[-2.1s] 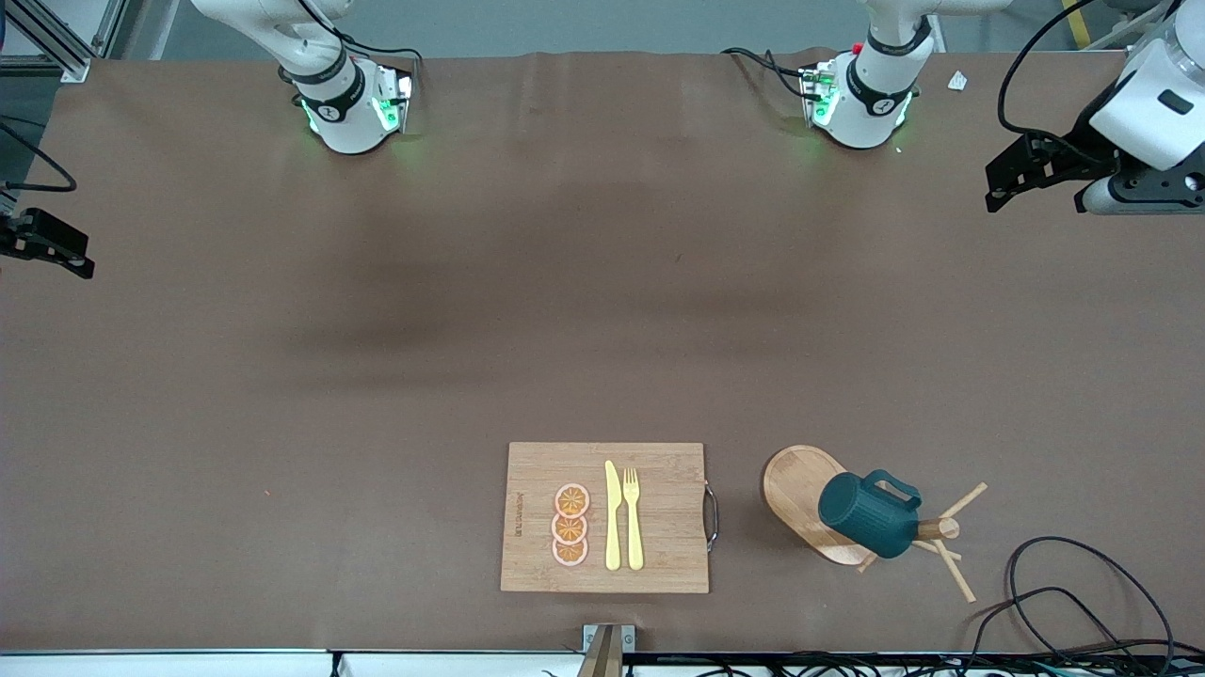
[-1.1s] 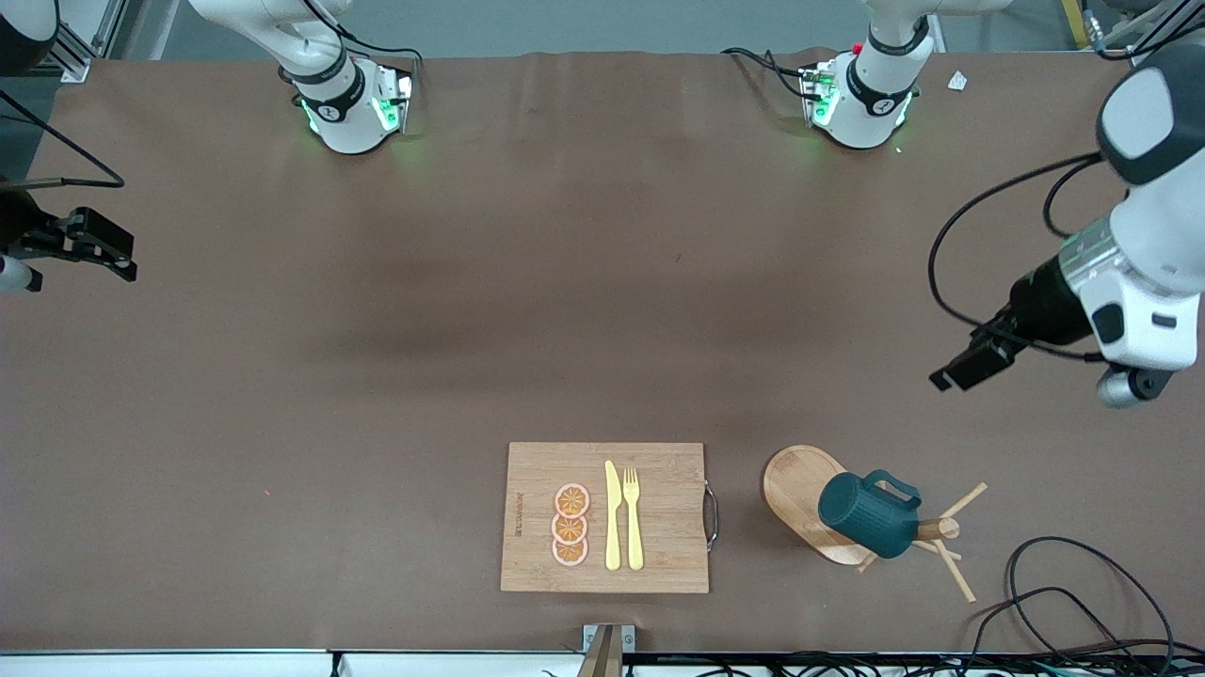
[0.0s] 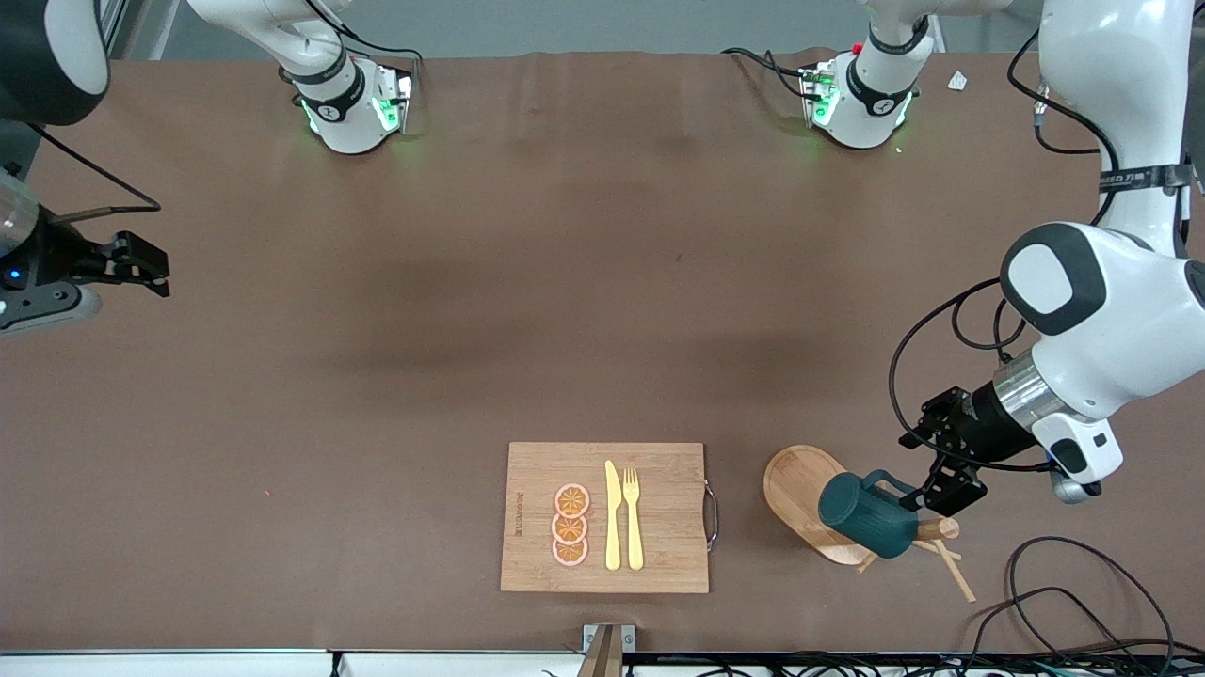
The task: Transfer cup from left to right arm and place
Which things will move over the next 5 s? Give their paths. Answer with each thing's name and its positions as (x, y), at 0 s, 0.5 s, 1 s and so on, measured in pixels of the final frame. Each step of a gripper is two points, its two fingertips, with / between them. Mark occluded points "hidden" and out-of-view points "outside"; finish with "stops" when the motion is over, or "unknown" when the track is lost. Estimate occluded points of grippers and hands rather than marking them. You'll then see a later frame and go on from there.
dark teal cup: (870, 513) (870, 513) (870, 513) (868, 514) (860, 514) (771, 480) (656, 422) (596, 372) (575, 354) (565, 340) (565, 340)
robot's left gripper: (905, 507)/(903, 450) (892, 529)/(882, 471) (876, 536)/(866, 480) (867, 539)/(859, 486) (862, 541)/(854, 493) (783, 516)/(791, 472) (625, 428)/(661, 401) (552, 354)/(596, 339) (539, 338)/(583, 331) (546, 347)/(588, 343) (535, 314)/(582, 308)

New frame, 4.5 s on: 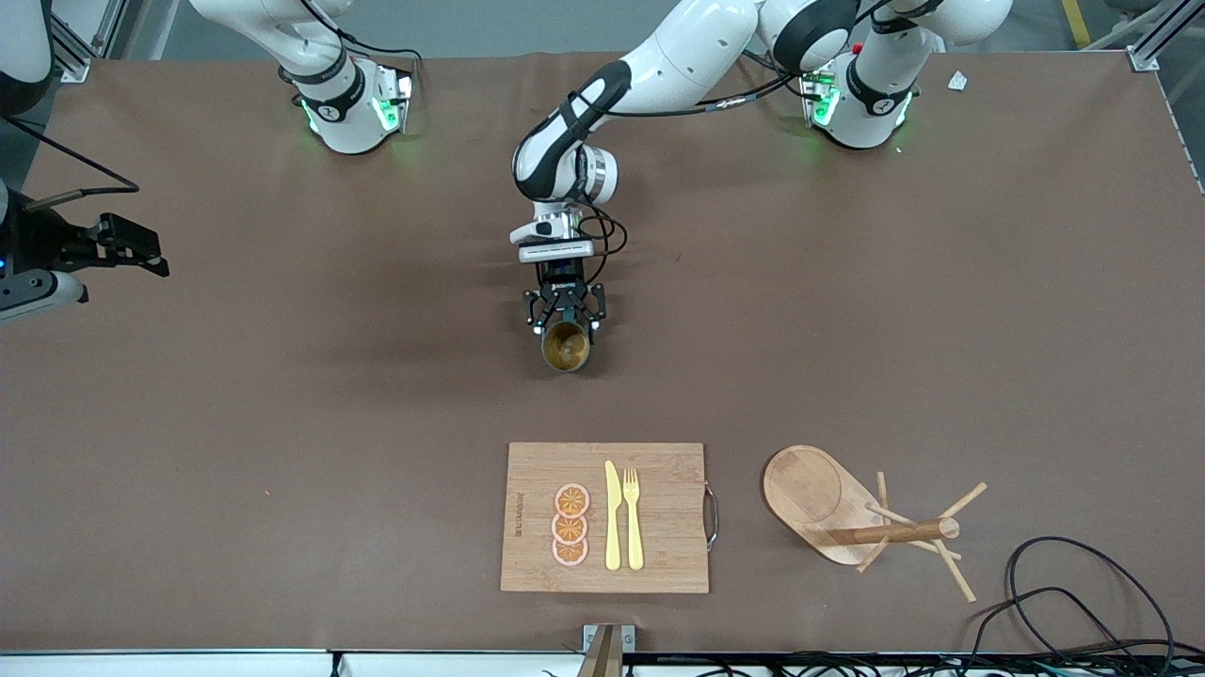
robot's left gripper: (546, 348)/(588, 344) (536, 319)/(583, 313) (518, 255)/(565, 241) (538, 251)/(588, 225) (652, 323)/(703, 285) (771, 362)/(835, 328) (892, 342)/(965, 319) (990, 283)/(1076, 273) (1027, 262)/(1112, 258) stops
robot's right gripper: (89, 293)/(163, 270) (89, 293)/(164, 270) (90, 293)/(164, 269) (176, 290)/(244, 272) (336, 297)/(400, 289) (454, 281)/(513, 284) (535, 281)/(589, 291) (554, 315)/(605, 325) (565, 322)/(613, 335) (566, 327)/(614, 340) (575, 338)/(613, 349)

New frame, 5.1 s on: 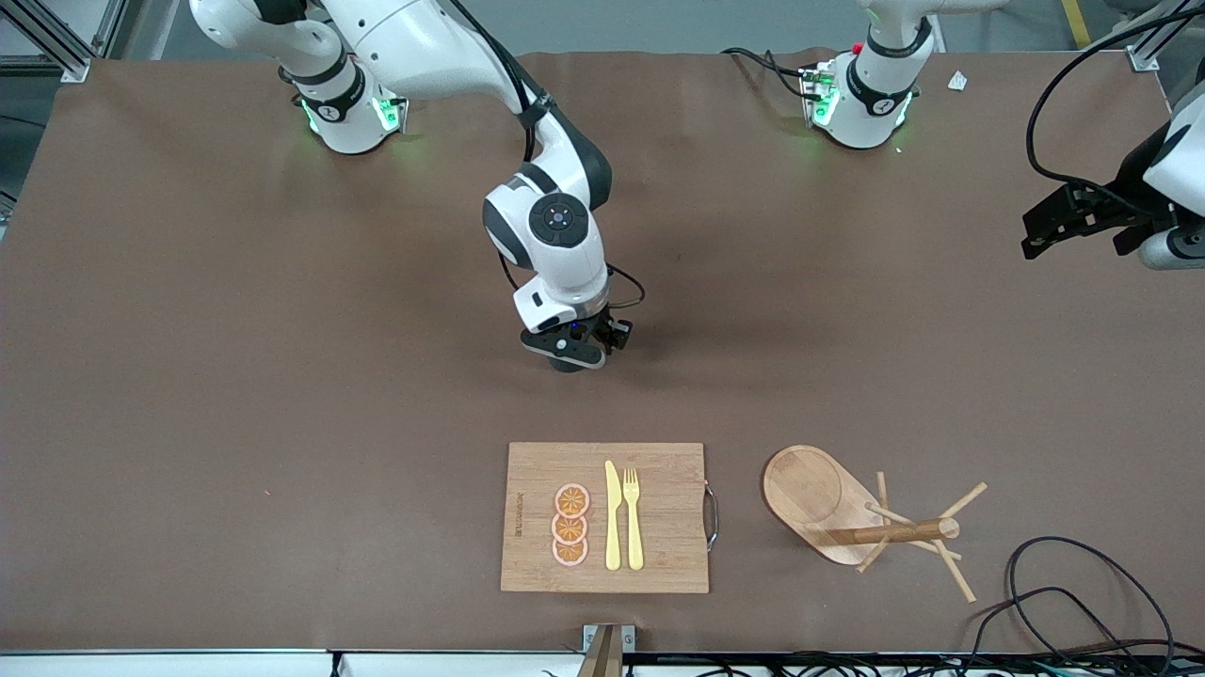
dark teal cup: (565, 340) (565, 340) (565, 340) hidden (456, 335) (415, 337) (349, 342) (298, 347) (275, 352) stops
robot's left gripper: (1028, 253)/(1113, 249) (1024, 253)/(1109, 249) (1018, 250)/(1102, 248) (1018, 246)/(1102, 243) (1018, 245)/(1102, 242) (1016, 244)/(1100, 242) (1008, 241)/(1093, 240) (1007, 230)/(1091, 227) stops
robot's right gripper: (577, 340)/(610, 349) (579, 352)/(588, 355) (579, 351)/(582, 352) (556, 339)/(559, 339) (521, 327)/(524, 326) (414, 310)/(417, 309) (349, 320)/(351, 318) (308, 327)/(310, 325) (293, 333)/(295, 331) (283, 341)/(286, 339) (274, 348)/(296, 327)

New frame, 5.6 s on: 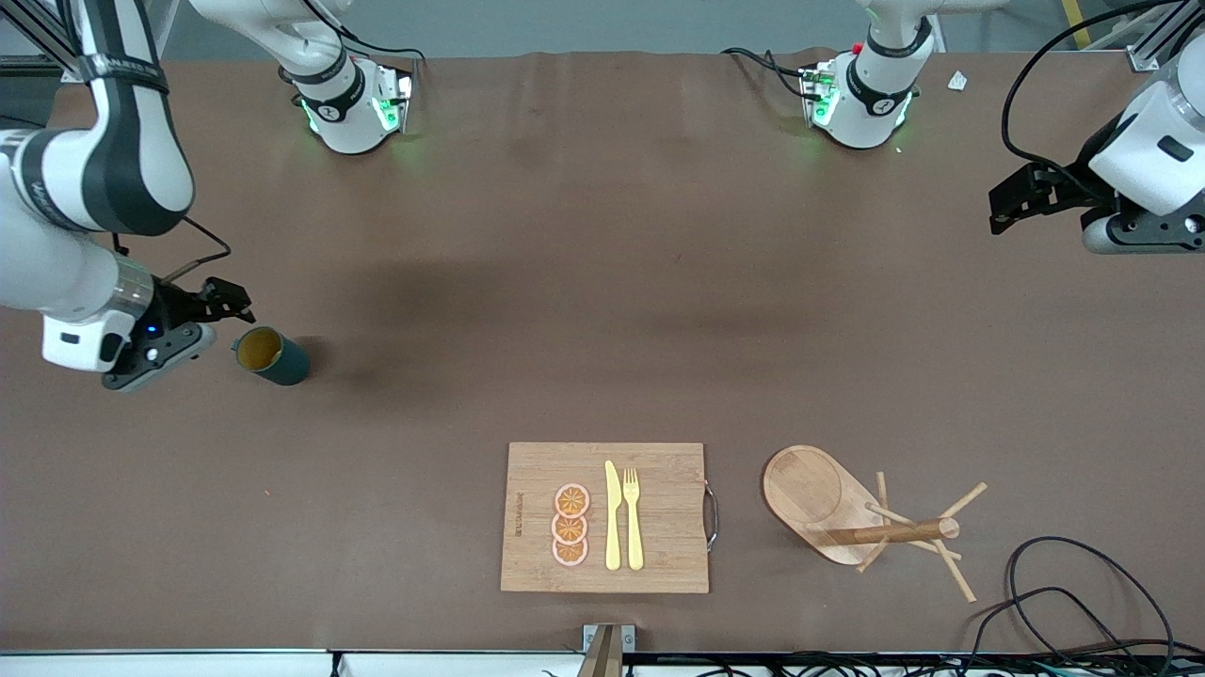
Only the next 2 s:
robot's right gripper: (197, 352)/(250, 318) (156, 320)/(216, 298) (91, 284)/(164, 267) (81, 274)/(158, 269) (92, 268)/(170, 262)

